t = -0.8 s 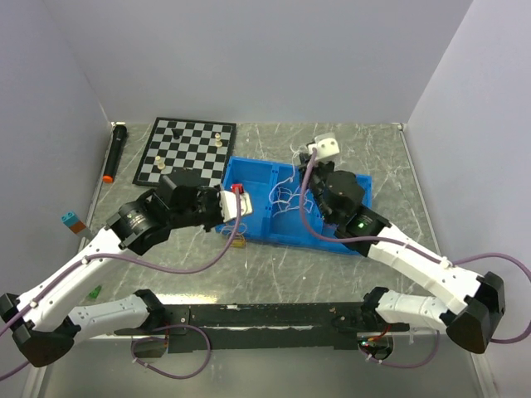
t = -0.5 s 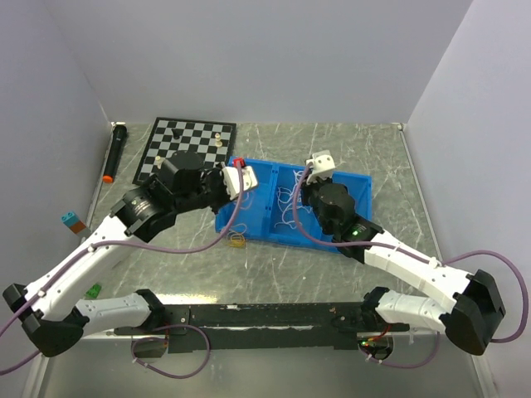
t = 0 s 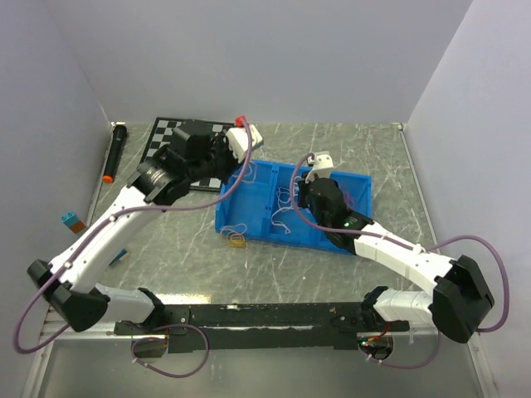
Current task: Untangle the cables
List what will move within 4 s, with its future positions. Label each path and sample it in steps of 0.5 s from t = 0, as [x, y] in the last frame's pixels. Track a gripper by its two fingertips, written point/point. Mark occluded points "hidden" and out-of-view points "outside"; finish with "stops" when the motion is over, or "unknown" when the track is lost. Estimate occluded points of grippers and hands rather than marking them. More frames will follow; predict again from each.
small pale looped cable: [247, 172] [246, 175] [250, 195] [251, 200] stops
yellow and white cable bundle: [236, 235] [236, 235] [236, 235] [236, 235] [237, 237] [240, 239] [240, 237] [245, 219] [250, 202]
robot's left gripper: [246, 160]/[246, 160] [245, 161]/[245, 161] [246, 165]/[254, 176] [232, 201]/[238, 220] [227, 230]/[229, 247] [239, 228]/[242, 244] [244, 229]/[244, 229] [253, 215]/[253, 215] [242, 171]/[257, 193]
robot's right gripper: [301, 183]/[301, 183] [292, 190]/[310, 189] [303, 190]/[321, 189] [303, 193]/[321, 192] [305, 201]/[322, 200] [306, 204]/[322, 203] stops

